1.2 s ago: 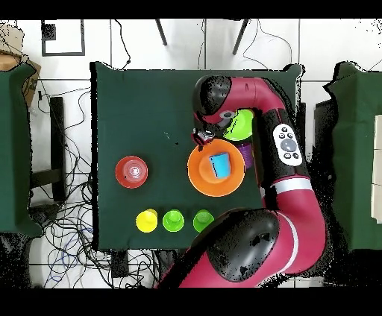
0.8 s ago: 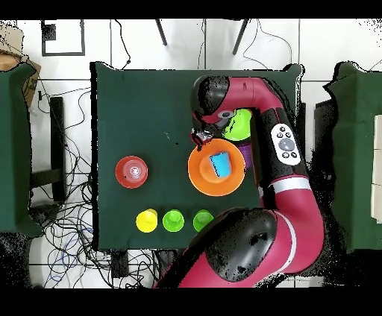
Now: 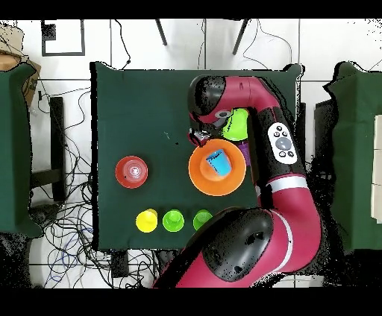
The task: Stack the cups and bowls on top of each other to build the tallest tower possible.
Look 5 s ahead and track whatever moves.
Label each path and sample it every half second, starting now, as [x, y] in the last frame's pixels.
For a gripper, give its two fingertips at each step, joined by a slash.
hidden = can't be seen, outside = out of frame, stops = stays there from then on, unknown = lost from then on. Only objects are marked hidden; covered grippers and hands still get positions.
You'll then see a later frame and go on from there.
gripper: [203, 145]/[204, 145] [204, 145]/[204, 145] [204, 145]/[204, 145] [206, 143]/[206, 143] [211, 137]/[211, 137] [212, 134]/[212, 134] [208, 129]/[208, 129] [203, 135]/[210, 127] [202, 136]/[210, 128] [207, 137]/[215, 129] [224, 136]/[233, 128]

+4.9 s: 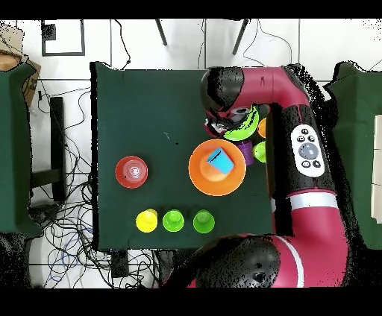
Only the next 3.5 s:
gripper: [221, 136]/[229, 128] [244, 137]/[255, 129] [244, 133]/[258, 129] [236, 134]/[250, 133] [238, 146]/[252, 146] [246, 155]/[260, 157] [252, 159]/[265, 163] [251, 163]/[264, 169]

